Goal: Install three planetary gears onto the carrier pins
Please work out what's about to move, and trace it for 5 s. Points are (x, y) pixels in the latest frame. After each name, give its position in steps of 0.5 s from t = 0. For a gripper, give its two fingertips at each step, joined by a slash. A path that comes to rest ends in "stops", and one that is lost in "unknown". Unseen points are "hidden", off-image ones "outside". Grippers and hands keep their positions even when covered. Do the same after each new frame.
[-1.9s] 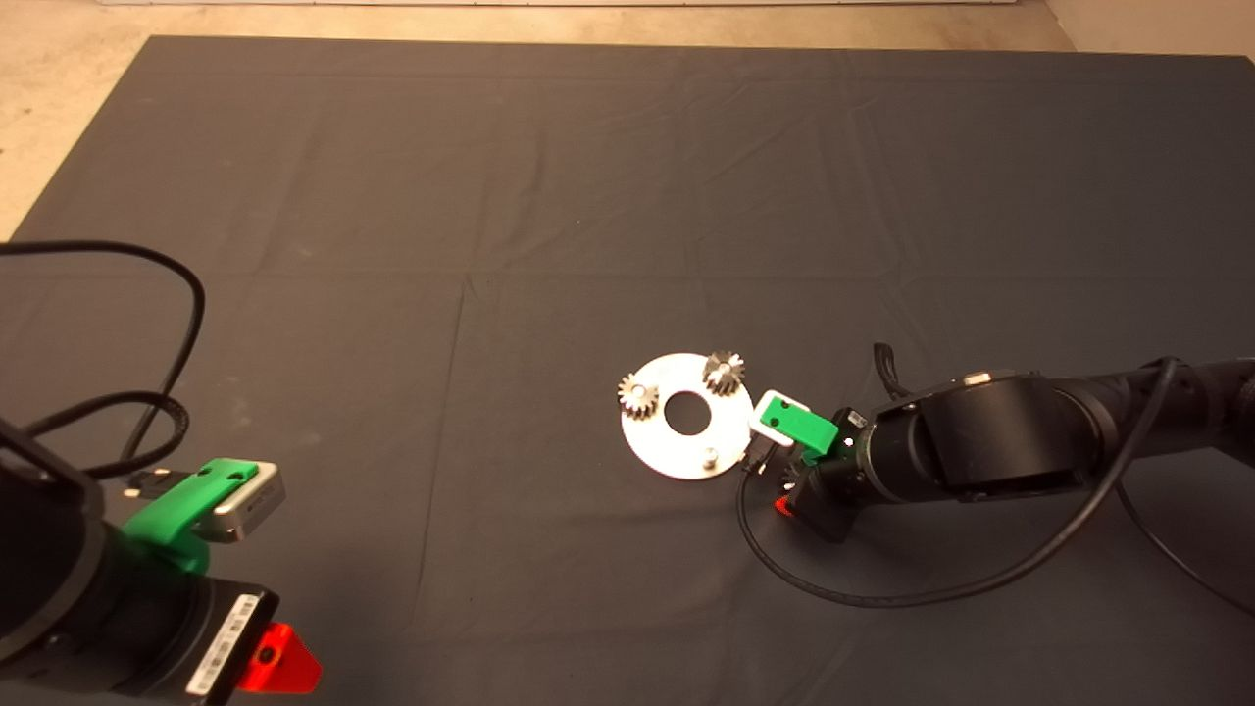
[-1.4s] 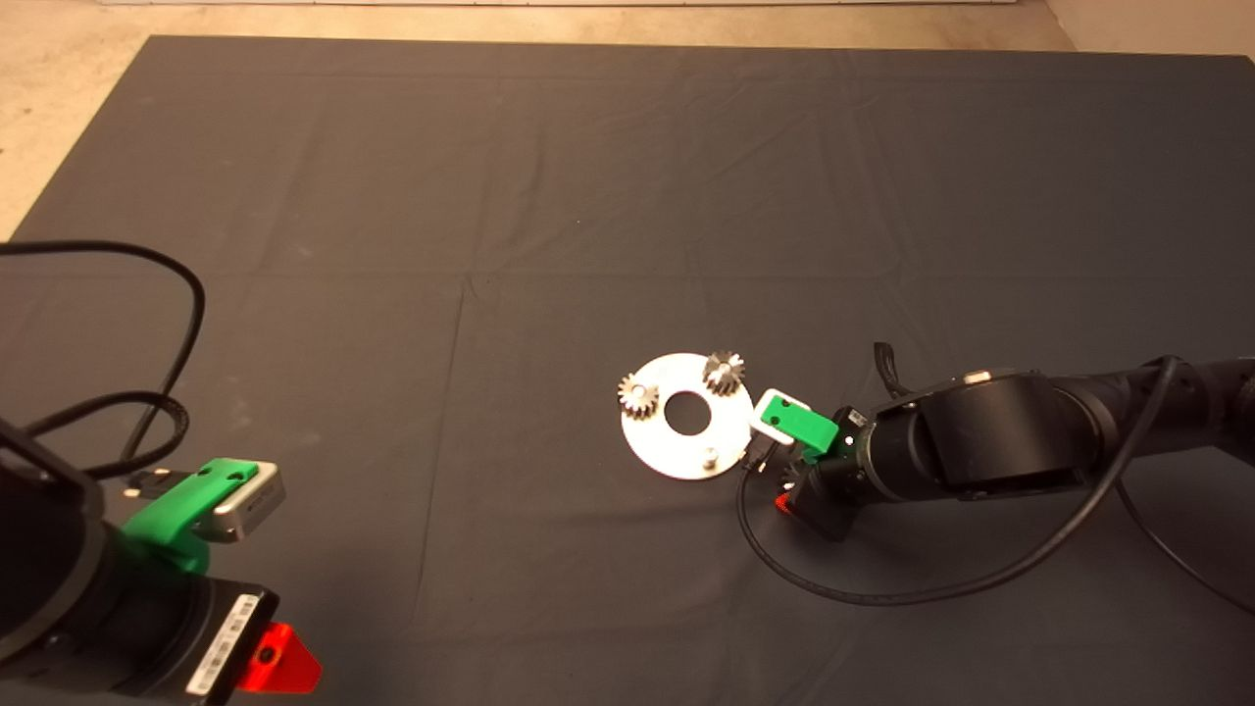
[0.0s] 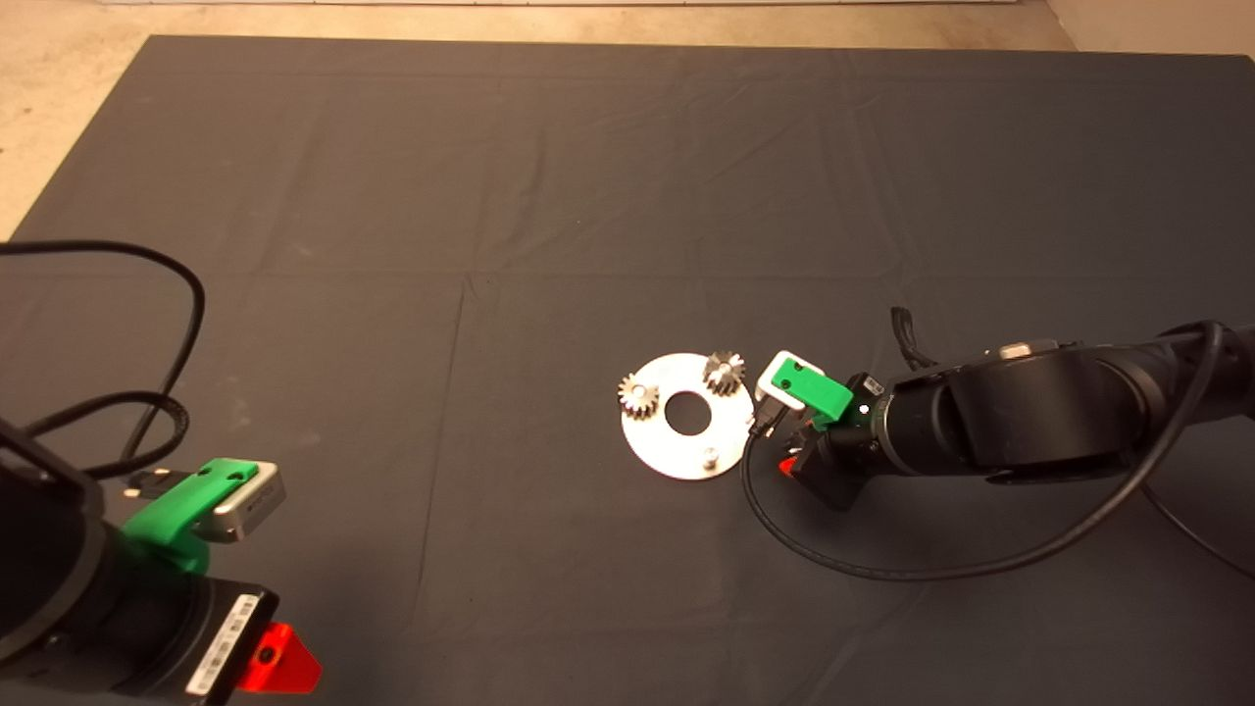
small silver gear: (800, 445) (779, 447) (722, 463) hidden hidden hidden hidden hidden hidden hidden hidden
robot's left gripper: (173, 670)/(298, 682) (172, 670)/(298, 682) (164, 673)/(292, 682) (148, 680)/(279, 683) stops
robot's right gripper: (788, 459)/(806, 433) (774, 456)/(795, 433) (715, 473)/(737, 448) (686, 469)/(708, 445) (690, 450)/(712, 427) (691, 439)/(713, 416) (694, 448)/(715, 424) stops

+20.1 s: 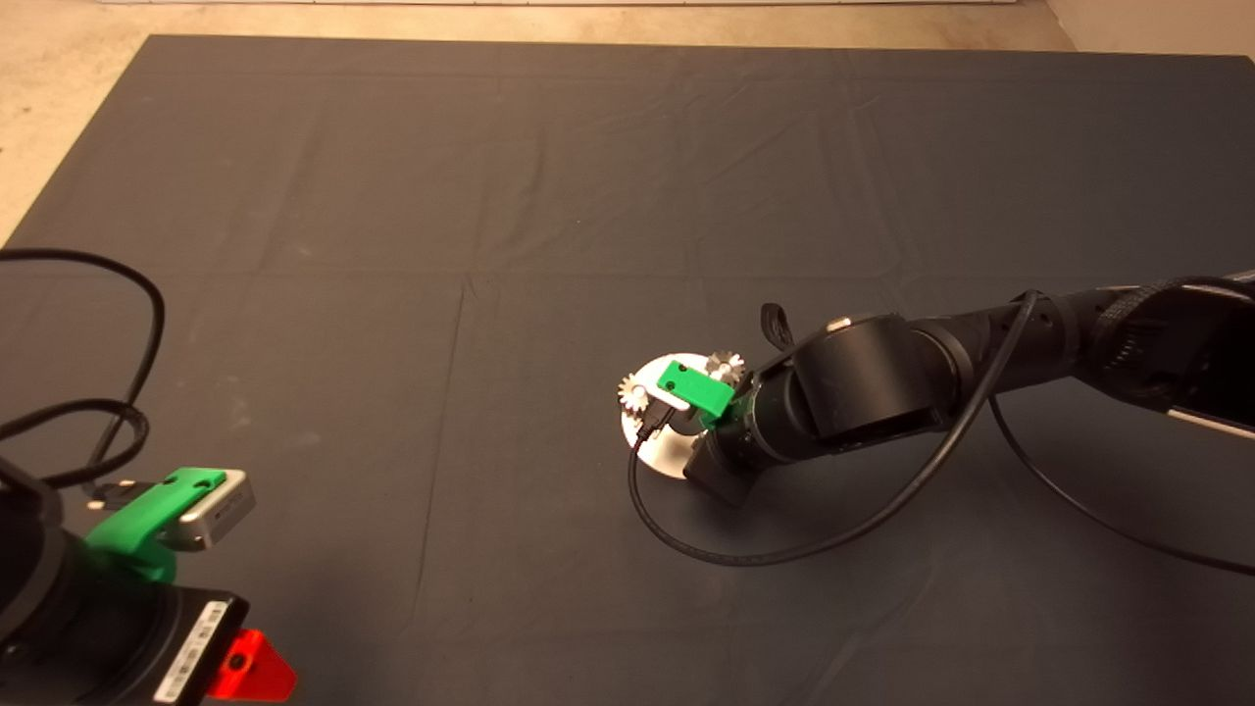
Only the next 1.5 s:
robot's right gripper: (693, 466)/(711, 438) (693, 467)/(712, 436) (692, 468)/(715, 434) (780, 415)/(812, 376)

